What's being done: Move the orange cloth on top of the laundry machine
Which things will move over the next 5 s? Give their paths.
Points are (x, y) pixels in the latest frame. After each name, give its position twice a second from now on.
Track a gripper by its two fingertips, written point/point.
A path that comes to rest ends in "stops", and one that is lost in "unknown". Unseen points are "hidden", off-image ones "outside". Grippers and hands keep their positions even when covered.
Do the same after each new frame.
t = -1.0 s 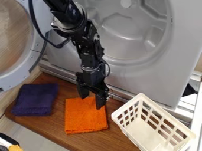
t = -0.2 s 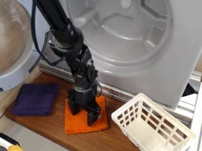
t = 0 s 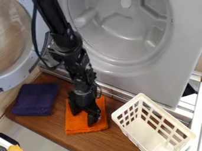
orange cloth: (86, 115) (87, 114) (89, 113) (89, 111) (93, 96) (98, 80) (104, 60) (112, 47) (122, 43) stops
black robot gripper: (74, 115)/(90, 126) (78, 115)/(89, 123) (83, 115)/(87, 120) (83, 115)/(87, 119) (86, 100)/(90, 104) (91, 85)/(94, 87) (98, 67)/(101, 69) (106, 54)/(109, 56) (116, 49)/(119, 51) (112, 47)/(120, 52) (108, 48)/(122, 56)

